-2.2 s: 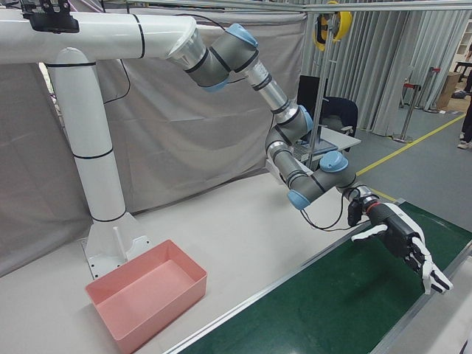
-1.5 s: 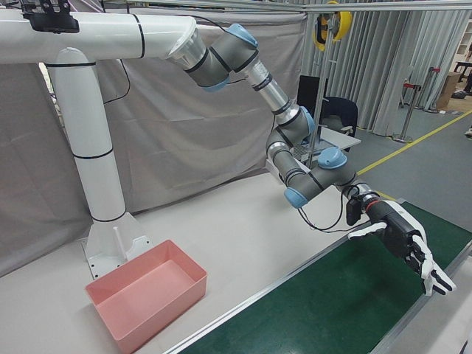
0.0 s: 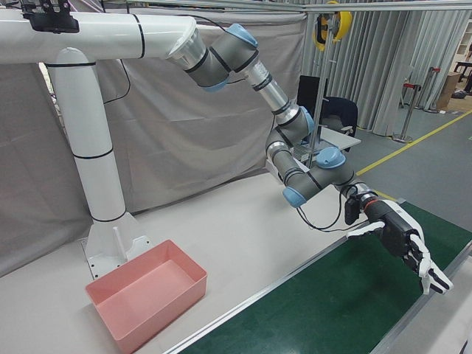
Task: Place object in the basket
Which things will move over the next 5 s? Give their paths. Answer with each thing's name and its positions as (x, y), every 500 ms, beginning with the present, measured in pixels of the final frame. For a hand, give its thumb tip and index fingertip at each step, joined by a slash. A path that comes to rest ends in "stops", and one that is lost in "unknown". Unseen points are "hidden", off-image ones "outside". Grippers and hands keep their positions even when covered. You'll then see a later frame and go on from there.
five-fingered robot hand: (347, 235)/(426, 293) (347, 235)/(426, 293) (346, 233)/(424, 291) (344, 230)/(422, 288) (342, 226)/(419, 285) (343, 227)/(419, 285) (342, 232)/(418, 289) (342, 237)/(417, 294) stops

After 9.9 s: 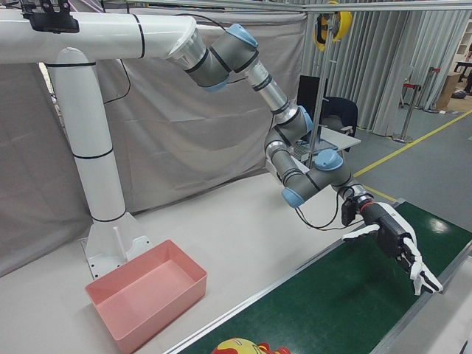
red and yellow plush toy: (249, 353) (258, 353) (266, 353) (277, 349) (288, 343) (298, 336) (308, 330) (317, 324) (322, 320) (329, 314) (334, 306)
five-fingered robot hand: (343, 237)/(417, 294) (342, 238)/(417, 295) (341, 239)/(417, 295) (336, 243)/(410, 294) (329, 248)/(400, 293) (320, 254)/(388, 297) (310, 261)/(375, 308) (299, 268)/(361, 319) (301, 271)/(363, 321) (300, 275)/(362, 325) (298, 278)/(356, 325)

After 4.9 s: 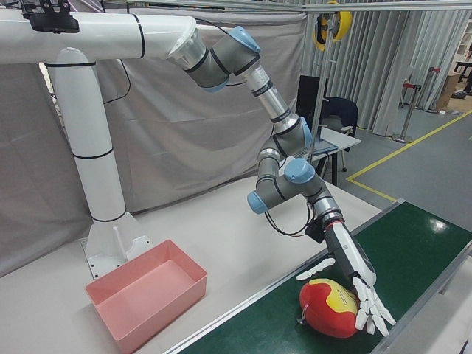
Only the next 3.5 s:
red and yellow plush toy: (335, 308) (331, 300) (316, 285) (262, 257) (203, 262) (168, 266) (158, 269) (153, 271)
five-fingered robot hand: (297, 278)/(358, 328) (300, 277)/(350, 315) (291, 265)/(328, 294) (247, 234)/(266, 266) (194, 239)/(199, 274) (163, 241)/(158, 280) (152, 240)/(143, 285) (146, 240)/(136, 287)

